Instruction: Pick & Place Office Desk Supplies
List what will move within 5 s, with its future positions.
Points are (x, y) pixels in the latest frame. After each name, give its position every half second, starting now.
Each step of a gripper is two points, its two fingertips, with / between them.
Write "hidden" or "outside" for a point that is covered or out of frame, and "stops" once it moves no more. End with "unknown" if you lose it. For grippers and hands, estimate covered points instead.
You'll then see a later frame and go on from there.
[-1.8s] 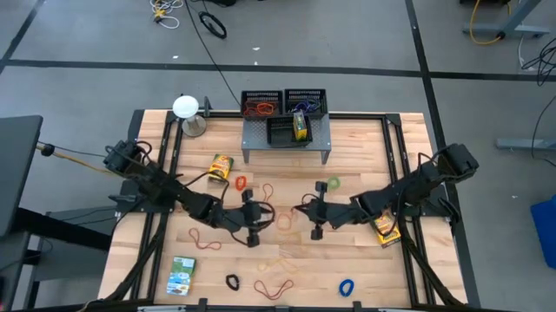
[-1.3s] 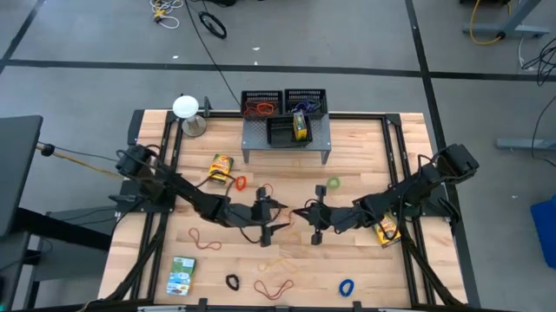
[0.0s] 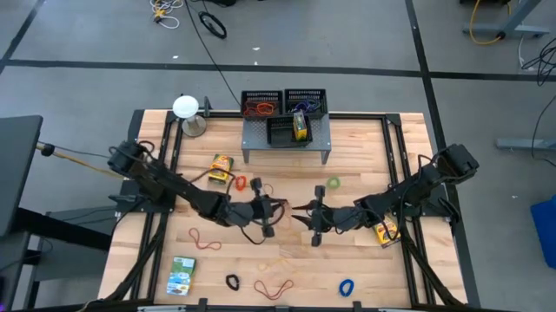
red rubber band: (288, 206) (263, 152) (255, 101) hidden hidden hidden (255, 109) stops
robot's left gripper: (286, 200)/(286, 200) (263, 147)/(263, 147) (257, 98)/(257, 98) (265, 102)/(265, 103) (260, 102)/(264, 108) (250, 112)/(252, 117) (247, 183)/(247, 183) (227, 205)/(227, 208) (219, 196)/(219, 204) (218, 186)/(219, 195) (214, 178)/(215, 185)
robot's right gripper: (291, 215)/(292, 208) (289, 206)/(290, 205) (289, 206)/(289, 206) (289, 206)/(289, 206) (288, 204)/(288, 203) (288, 204)/(288, 204) (290, 209)/(290, 208) (305, 230)/(305, 230) (310, 232)/(310, 232) stops

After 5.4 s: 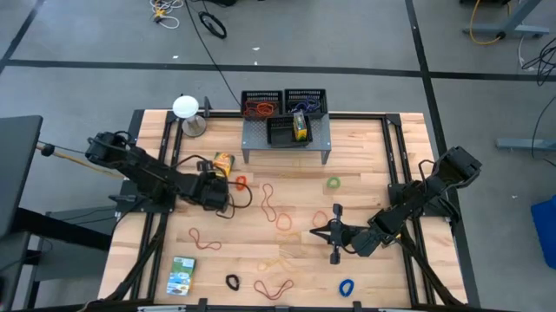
yellow crayon box: (222, 166) (223, 165) (223, 165) (223, 165) (227, 169) (237, 177) (255, 190) (273, 205) (274, 199) (281, 206) (286, 206)
orange hair tie: (241, 183) (241, 183) (241, 183) (241, 183) (241, 183) (240, 193) (240, 205) stops
robot's left gripper: (216, 177)/(217, 182) (218, 180)/(218, 184) (218, 176)/(218, 180) (218, 175)/(218, 179) (218, 177)/(218, 177) (230, 175)/(230, 175) (243, 186)/(243, 186) (267, 203)/(267, 203) (272, 199)/(272, 199) (274, 206)/(274, 206) (276, 206)/(276, 206)
robot's right gripper: (310, 232)/(310, 231) (310, 232)/(310, 231) (310, 232)/(310, 231) (310, 232)/(310, 231) (310, 232)/(310, 231) (310, 232)/(310, 231) (310, 232)/(310, 231) (310, 232)/(310, 231) (300, 215)/(301, 211) (290, 209)/(290, 194) (290, 211)/(289, 200)

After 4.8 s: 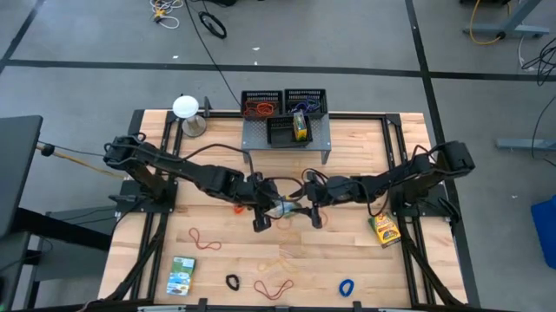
yellow crayon box: (284, 207) (288, 205) (288, 205) (286, 204) (282, 202) (279, 201) (280, 193) stops
robot's left gripper: (275, 206)/(275, 206) (276, 206)/(276, 208) (272, 195)/(273, 212) (279, 198)/(280, 213) (279, 201)/(279, 207) (273, 198)/(275, 204) (273, 182)/(279, 184) (278, 187)/(283, 188) (277, 190)/(285, 192) (278, 191)/(286, 196) (278, 184)/(290, 195)
robot's right gripper: (290, 210)/(289, 197) (289, 209)/(288, 203) (287, 212)/(285, 205) (286, 212)/(285, 205) (287, 210)/(286, 202) (305, 207)/(305, 195) (314, 218)/(314, 217) stops

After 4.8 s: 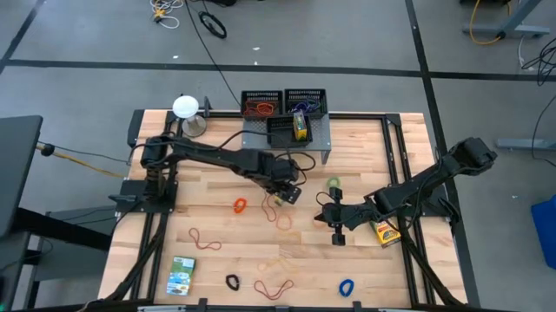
yellow crayon box: (282, 192) (282, 192) (282, 192) (282, 192) (282, 192) (282, 192) (283, 192) (284, 191) (281, 175) (280, 138) (286, 120)
robot's left gripper: (279, 189)/(291, 196) (274, 181)/(279, 194) (271, 183)/(272, 187) (238, 183)/(238, 185) (227, 193)/(227, 195) (228, 194)/(227, 197) (228, 196)/(227, 199) (229, 188)/(228, 190) (228, 178)/(228, 179) stops
robot's right gripper: (315, 219)/(315, 218) (313, 219)/(313, 219) (305, 210)/(305, 210) (299, 188)/(299, 188) (287, 183)/(293, 183) (275, 185)/(292, 192) (274, 186)/(290, 193) (281, 189)/(289, 190) (281, 184)/(287, 184) (284, 124)/(291, 124) (291, 118)/(297, 118)

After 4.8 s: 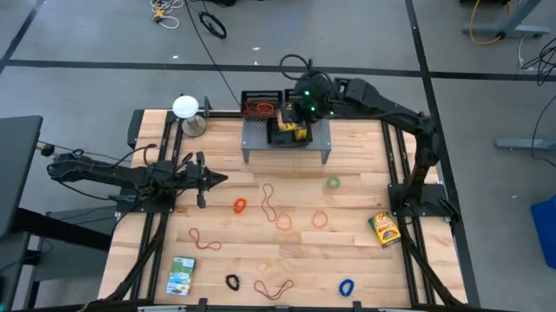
yellow crayon box: (286, 118) (287, 122) (288, 127) stops
robot's left gripper: (228, 177)/(228, 178) (228, 180)/(228, 181) (229, 181)/(229, 182) (229, 182)/(229, 182) (229, 184)/(229, 185) (229, 186)/(229, 187) stops

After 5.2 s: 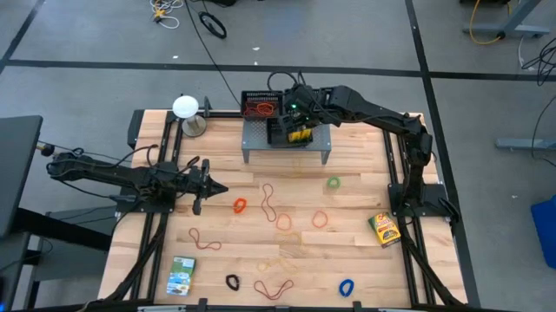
robot's right gripper: (289, 122)/(310, 114) (287, 123)/(308, 117) (288, 129)/(305, 124) (288, 129)/(301, 127) (290, 127)/(303, 125) (290, 127)/(304, 124) (289, 129)/(303, 125) (287, 119)/(306, 112) (301, 130)/(302, 128) (290, 171)/(291, 171) (302, 179)/(303, 178)

